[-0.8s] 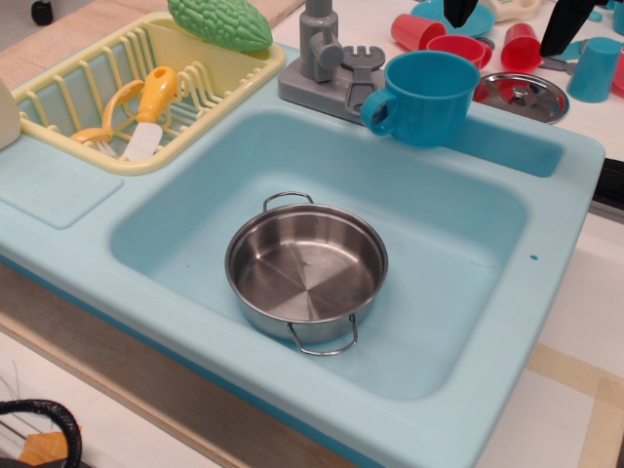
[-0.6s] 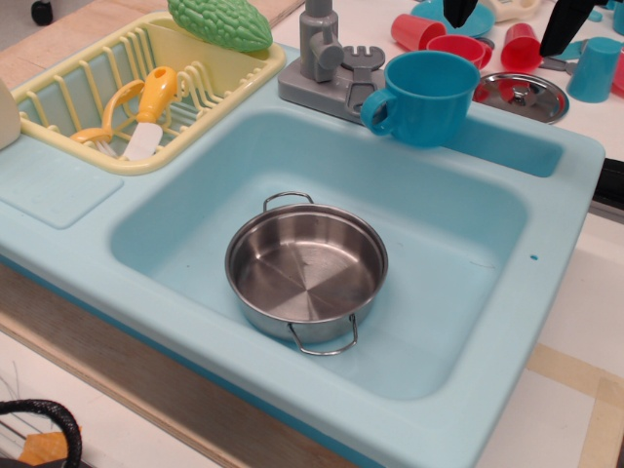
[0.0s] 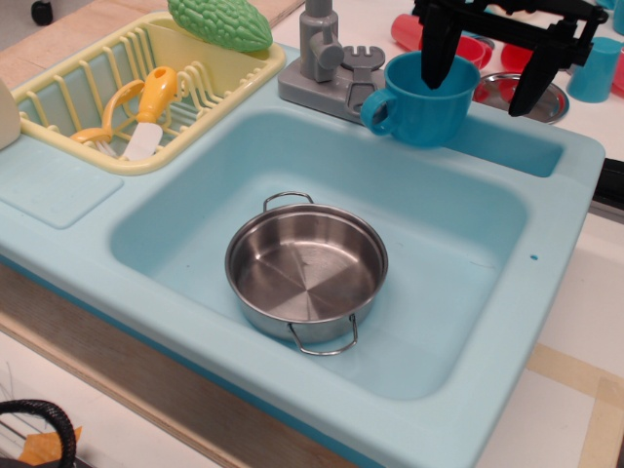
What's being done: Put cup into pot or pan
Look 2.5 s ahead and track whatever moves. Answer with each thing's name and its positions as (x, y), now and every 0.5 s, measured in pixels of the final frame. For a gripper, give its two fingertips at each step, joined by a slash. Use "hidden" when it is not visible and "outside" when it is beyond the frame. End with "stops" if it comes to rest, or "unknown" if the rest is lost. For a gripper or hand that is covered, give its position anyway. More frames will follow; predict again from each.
blue plastic cup with handle: (424, 98) (424, 96) (422, 83) (401, 117) (368, 182) (341, 234)
steel pot: (306, 272) (306, 272) (306, 272) (310, 270) (317, 266) (322, 263)
black robot gripper: (432, 88)/(517, 115) (439, 98)/(493, 120) (447, 100)/(478, 121) (424, 129)/(456, 145) (382, 176)/(428, 184) (348, 214)/(407, 215)

